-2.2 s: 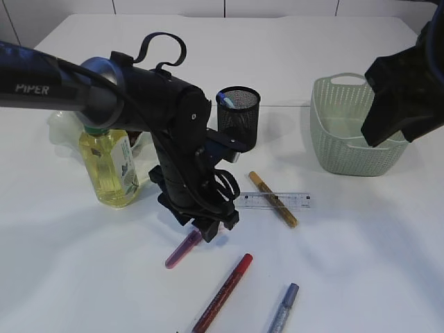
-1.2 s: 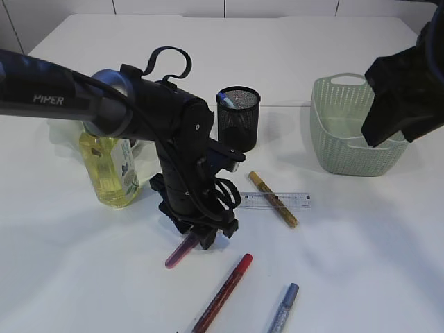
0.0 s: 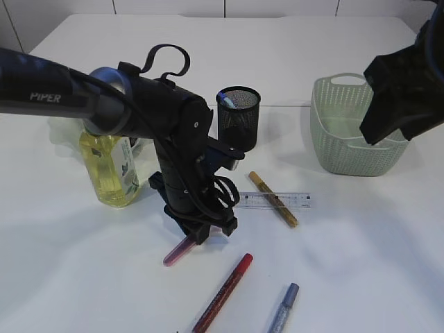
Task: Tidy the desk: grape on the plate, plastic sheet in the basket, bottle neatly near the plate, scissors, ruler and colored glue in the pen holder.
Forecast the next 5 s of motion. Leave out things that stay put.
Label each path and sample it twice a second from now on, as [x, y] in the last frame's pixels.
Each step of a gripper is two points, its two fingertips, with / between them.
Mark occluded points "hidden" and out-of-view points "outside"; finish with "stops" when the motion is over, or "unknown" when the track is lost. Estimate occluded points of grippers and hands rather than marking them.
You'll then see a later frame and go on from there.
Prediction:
pink scissors: [197, 236] [197, 218] [198, 201] [197, 178] [194, 151] [188, 127] [184, 107] [184, 101] stops
robot's left gripper: [193, 230]/[201, 235] [194, 211]/[202, 215] [195, 192]/[204, 196] [195, 179]/[204, 183] [190, 142]/[199, 146] [183, 126]/[193, 130] [175, 97]/[185, 100] [176, 97]/[186, 100] [176, 97]/[186, 100] [177, 96]/[187, 100] [178, 94]/[189, 97]
robot's right gripper: [368, 136]/[401, 131] [366, 134]/[400, 129] [363, 128]/[396, 123] [356, 117]/[388, 111] [338, 97]/[370, 95] [318, 76]/[349, 78] [281, 59]/[310, 68] [229, 44]/[253, 63] [210, 48]/[231, 69] [193, 49]/[212, 73] [191, 50]/[206, 72]

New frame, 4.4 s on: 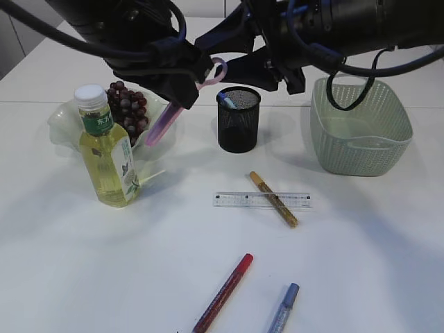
pink scissors: [185, 100] [185, 98] [186, 97] [184, 96] [188, 90] [205, 79] [237, 64] [248, 60] [254, 79] [248, 99] [237, 117]
robot's left gripper: [176, 96]/[187, 100] [178, 94]/[188, 97] [179, 92]/[189, 96] [177, 92]/[188, 95] [161, 84]/[203, 99] [129, 85]/[136, 88] [102, 128]/[103, 129] [19, 146]/[21, 147] [4, 150]/[6, 150] stops
robot's right gripper: [194, 49]/[213, 73] [190, 49]/[207, 72] [197, 61]/[202, 67] [199, 63]/[201, 66] [199, 62]/[202, 65] [220, 50]/[222, 52] [246, 38]/[248, 40] [261, 31]/[263, 32] [262, 55]/[265, 55] [254, 59]/[270, 59] [247, 35]/[266, 39]

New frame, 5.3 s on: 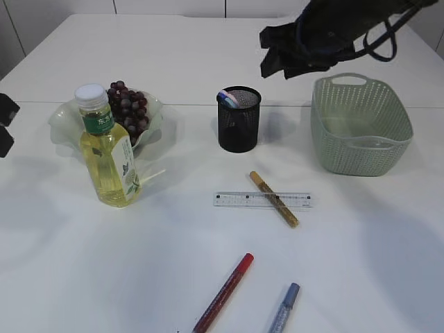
robot's left gripper: [2, 148]/[4, 149] [6, 142]/[8, 142] [5, 140]/[38, 145] [16, 190]/[49, 195] [18, 186]/[51, 192] [23, 180]/[55, 185] [26, 176]/[57, 181] stops
robot's right gripper: [264, 71]/[285, 72] [307, 79]/[330, 71] [247, 146]/[259, 128] [241, 182]/[243, 162] [248, 206]/[248, 183] [253, 209]/[254, 187] [253, 214]/[254, 192] [253, 216]/[254, 194] [253, 207]/[254, 193] [253, 207]/[254, 193] [241, 216]/[244, 203]

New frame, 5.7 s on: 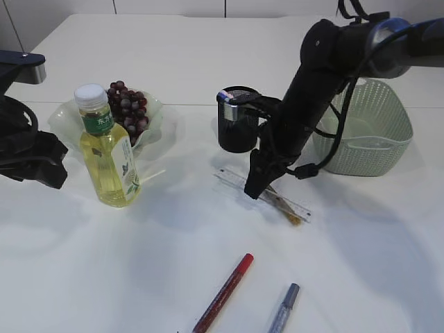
clear plastic ruler: [262, 195] [252, 163] [239, 124] [235, 84] [241, 52] [243, 51] [244, 57] [245, 59] [240, 55] [240, 62] [240, 66]
robot's right gripper: [251, 193]/[257, 186] [243, 156]/[249, 153] [232, 115]/[237, 115] [225, 69]/[232, 68] [235, 32]/[244, 32] [239, 36]/[248, 33] [238, 52]/[247, 49] [239, 51]/[249, 47] [233, 49]/[242, 44] [233, 54]/[242, 49] [233, 55]/[243, 49]

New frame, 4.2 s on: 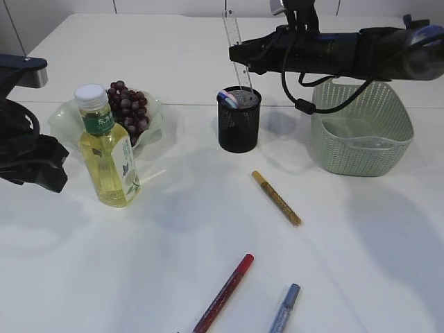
clear plastic ruler: [239, 60] [240, 63] [240, 68] [238, 85] [234, 108] stops
robot's left gripper: [26, 178]/[58, 183] [26, 178]/[58, 183] [26, 178]/[58, 183] [26, 178]/[58, 183] [26, 178]/[58, 183] [26, 178]/[58, 183] [24, 181]/[56, 187] [20, 188]/[52, 193] [16, 194]/[48, 200] stops
robot's right gripper: [232, 54]/[241, 49] [233, 54]/[243, 49] [233, 55]/[243, 49] [231, 55]/[245, 49] [236, 53]/[251, 51] [263, 59]/[283, 57] [277, 97]/[301, 92] [285, 129]/[310, 124] [266, 170]/[289, 162] [268, 191]/[287, 184] [266, 194]/[286, 187]

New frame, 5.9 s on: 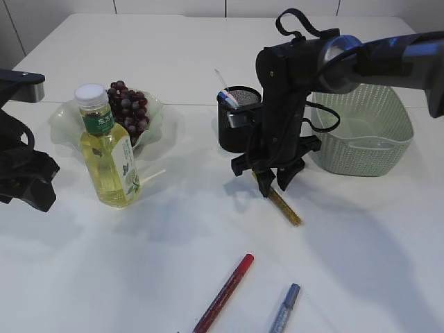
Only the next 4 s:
gold glitter glue pen: [277, 198] [277, 198] [276, 186] [276, 164] [275, 143] [263, 52] [256, 73] [250, 95] [245, 112]
robot's left gripper: [14, 197]/[47, 202] [14, 197]/[47, 202] [14, 197]/[47, 202] [11, 200]/[44, 206] [13, 203]/[46, 208] [10, 210]/[43, 215] [9, 215]/[37, 219] stops
robot's right gripper: [264, 192]/[280, 186] [265, 196]/[281, 190] [269, 195]/[276, 192] [263, 188]/[268, 187] [272, 139]/[276, 139] [259, 42]/[262, 43] [249, 43]/[252, 43] [242, 63]/[246, 61] [240, 65]/[250, 63]

